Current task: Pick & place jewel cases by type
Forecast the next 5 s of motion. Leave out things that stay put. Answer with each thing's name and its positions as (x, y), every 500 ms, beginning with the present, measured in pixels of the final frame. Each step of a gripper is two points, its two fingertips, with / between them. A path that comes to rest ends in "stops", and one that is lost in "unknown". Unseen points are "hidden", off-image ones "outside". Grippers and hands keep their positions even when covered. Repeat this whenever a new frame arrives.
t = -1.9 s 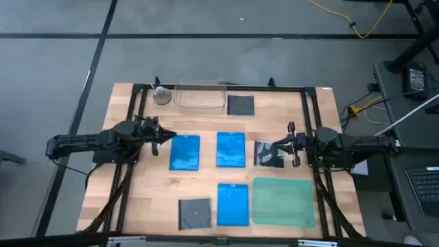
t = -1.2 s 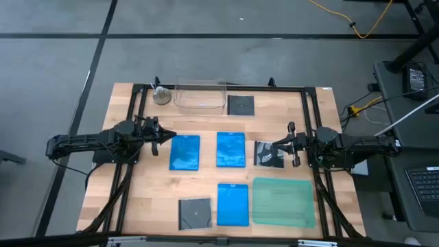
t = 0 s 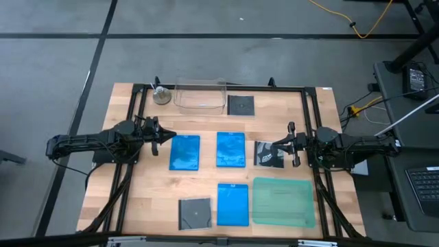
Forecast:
robot's left gripper: (177, 134)/(177, 135) (177, 134)/(177, 135) (177, 134)/(177, 135) (177, 134)/(177, 135) (177, 134)/(177, 135) (177, 134)/(177, 135) (177, 134)/(177, 135) (177, 134)/(177, 135) (177, 134)/(177, 134) (171, 129)/(171, 130) (155, 126)/(155, 126)
robot's right gripper: (273, 146)/(273, 144) (273, 146)/(273, 144) (273, 146)/(273, 144) (273, 146)/(273, 144) (273, 146)/(273, 144) (273, 146)/(273, 144) (273, 146)/(273, 144) (273, 145)/(273, 144) (274, 138)/(274, 137) (265, 129)/(265, 127) (227, 125)/(227, 123)

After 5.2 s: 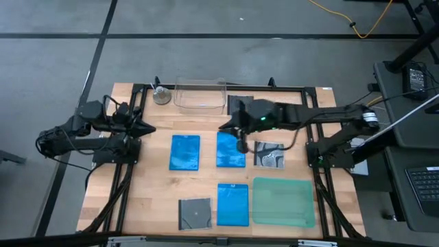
robot's left gripper: (157, 130)/(157, 131) (159, 140)/(159, 141) (163, 150)/(164, 150) (167, 150)/(168, 151) (171, 144)/(173, 146) (171, 146)/(174, 148) (170, 150)/(173, 151) (172, 150)/(176, 151) (175, 150)/(179, 151) (177, 148)/(180, 149) (182, 145)/(186, 146)
robot's right gripper: (219, 131)/(219, 129) (213, 142)/(213, 140) (213, 143)/(213, 142) (211, 147)/(211, 145) (205, 149)/(205, 147) stops

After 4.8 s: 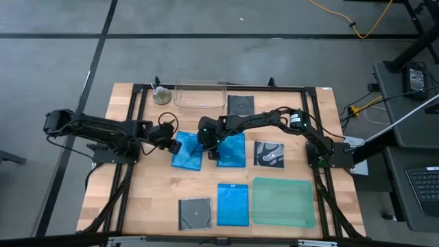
blue Blu-ray case: (188, 151) (188, 151) (189, 150) (192, 141) (195, 130) (207, 120) (221, 110) (215, 115) (210, 121) (207, 126) (214, 127)
robot's left gripper: (176, 146)/(180, 148) (184, 144)/(188, 145) (183, 146)/(185, 146) (187, 141)/(187, 142) (191, 129)/(191, 129) (193, 119)/(193, 119) (211, 110)/(211, 111) (219, 116)/(219, 117) (205, 125)/(205, 125) (200, 129)/(200, 130) (206, 121)/(207, 122)
robot's right gripper: (204, 150)/(204, 149) (203, 150)/(203, 149) (204, 150)/(204, 149) (214, 133)/(214, 131) (225, 117)/(225, 115) (245, 117)/(245, 117) (260, 118)/(260, 118) (270, 121)/(270, 121) stops

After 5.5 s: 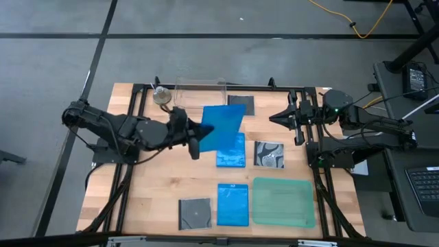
blue Blu-ray case: (222, 128) (226, 124) (226, 140) (230, 157) (229, 160) (229, 160) (229, 160) (234, 162) (247, 167) (261, 174) (276, 181)
robot's left gripper: (213, 126)/(213, 127) (216, 122)/(216, 123) (218, 138)/(218, 138) (224, 154)/(224, 155) (226, 156)/(226, 157) (228, 155)/(228, 156) (228, 156)/(228, 157) (209, 146)/(209, 149) (192, 125)/(192, 128) (193, 133)/(193, 137) (186, 136)/(187, 141)
robot's right gripper: (270, 120)/(269, 118) (270, 124)/(270, 123) (269, 130)/(267, 123) (261, 140)/(257, 130) (253, 151)/(248, 141) (245, 157)/(240, 148) (244, 154)/(243, 152) (245, 156)/(244, 154) (257, 163)/(256, 162) (275, 168)/(275, 166) (288, 175)/(290, 174)

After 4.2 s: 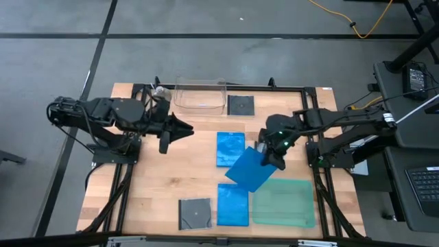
blue Blu-ray case: (252, 169) (267, 177) (282, 184) (282, 191) (280, 195) (278, 193) (277, 190) (276, 163) (276, 143) (275, 138) (273, 136)
robot's left gripper: (193, 129)/(194, 133) (191, 134)/(191, 139) (186, 138)/(186, 143) (186, 136)/(186, 141) (186, 136)/(186, 140) (189, 136)/(189, 141) (199, 143)/(199, 147) (218, 144)/(218, 149) (240, 137)/(240, 143) (253, 130)/(254, 137) (257, 132)/(257, 135)
robot's right gripper: (263, 165)/(263, 164) (281, 168)/(282, 167) (292, 183)/(294, 182) (290, 192)/(292, 191) (288, 196)/(290, 196) (289, 195)/(291, 194) (290, 193)/(291, 191) (288, 165)/(289, 163) (290, 145)/(291, 144) (290, 140)/(291, 137) (288, 137)/(288, 135)

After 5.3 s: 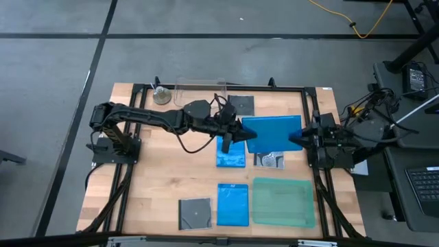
blue Blu-ray case: (272, 134) (264, 133) (266, 143) (271, 150) (273, 154) (271, 154) (265, 151) (262, 151) (267, 162) (279, 181) (285, 195)
robot's left gripper: (256, 133)/(256, 134) (247, 129)/(247, 129) (248, 140)/(248, 141) (257, 148)/(257, 149) (257, 152)/(257, 152) (256, 152)/(256, 153) (254, 150)/(254, 152) (230, 130)/(229, 134) (208, 109)/(208, 113) (200, 110)/(201, 115) (200, 109)/(201, 113)
robot's right gripper: (289, 140)/(289, 137) (310, 129)/(308, 120) (314, 126)/(313, 116) (296, 139)/(294, 130) (276, 150)/(273, 141) (272, 149)/(270, 143) (271, 145)/(270, 143) (272, 146)/(271, 144) (275, 153)/(274, 152) (290, 175)/(290, 174) (289, 187)/(289, 186)

